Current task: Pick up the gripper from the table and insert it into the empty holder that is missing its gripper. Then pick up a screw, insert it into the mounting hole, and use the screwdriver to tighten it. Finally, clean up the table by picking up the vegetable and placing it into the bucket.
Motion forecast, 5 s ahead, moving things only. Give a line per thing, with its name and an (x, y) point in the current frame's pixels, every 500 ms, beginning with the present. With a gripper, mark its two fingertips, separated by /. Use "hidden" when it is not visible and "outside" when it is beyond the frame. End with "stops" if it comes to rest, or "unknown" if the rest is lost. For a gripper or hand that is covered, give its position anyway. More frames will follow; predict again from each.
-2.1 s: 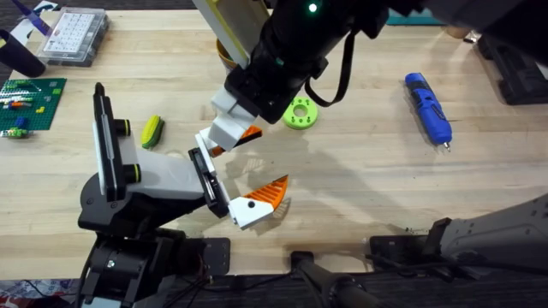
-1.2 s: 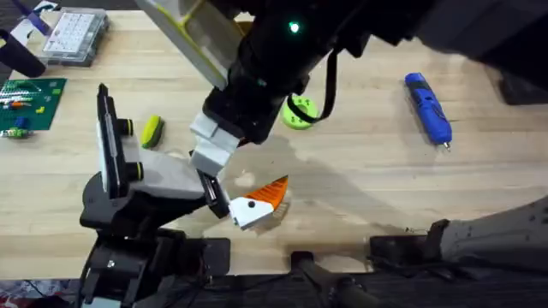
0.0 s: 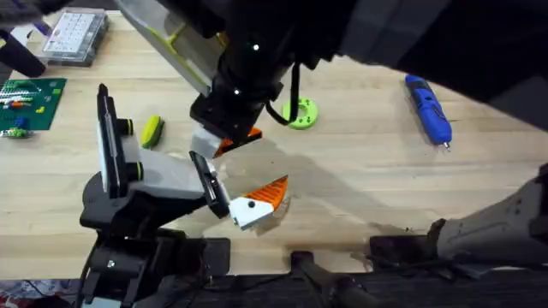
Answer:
robot's right gripper: (209, 143)/(225, 120) (213, 140)/(222, 126) (215, 141)/(224, 128) (220, 143)/(228, 131) (221, 142)/(228, 131) (222, 137)/(224, 133) (220, 133)/(220, 133) (215, 129)/(215, 129) (217, 130)/(217, 130) stops

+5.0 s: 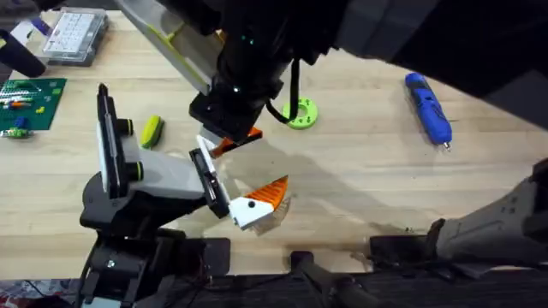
robot's left gripper: (263, 136)/(287, 177) (263, 136)/(287, 177) (263, 136)/(287, 177) (263, 136)/(287, 177) (263, 136)/(287, 177) (263, 136)/(287, 177) (262, 136)/(287, 176) (263, 136)/(287, 176) (263, 136)/(287, 176) (267, 143)/(282, 167) (274, 155)/(274, 155)
robot's right gripper: (219, 132)/(219, 132) (219, 132)/(219, 132) (219, 132)/(219, 132) (218, 135)/(218, 135) (218, 136)/(218, 136) (212, 143)/(222, 128) (207, 149)/(237, 106) (225, 120)/(262, 72) (255, 131)/(293, 86) (273, 178)/(298, 126) (279, 166)/(306, 118)

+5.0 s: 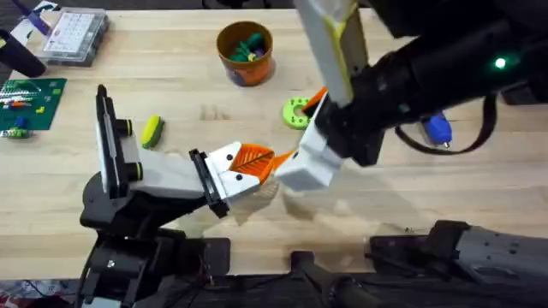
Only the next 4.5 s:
blue electric screwdriver: (429, 110) (429, 110) (429, 110) (429, 110) (429, 110) (429, 111) (428, 110) (426, 111) (429, 88) (435, 49)
robot's right gripper: (279, 166)/(306, 118) (342, 98)/(386, 75) (443, 74)/(498, 69) (418, 93)/(459, 86) (404, 101)/(436, 96) (398, 104)/(427, 99) (404, 105)/(427, 101) (412, 104)/(422, 102) (415, 102)/(415, 102) (422, 47)/(422, 47)

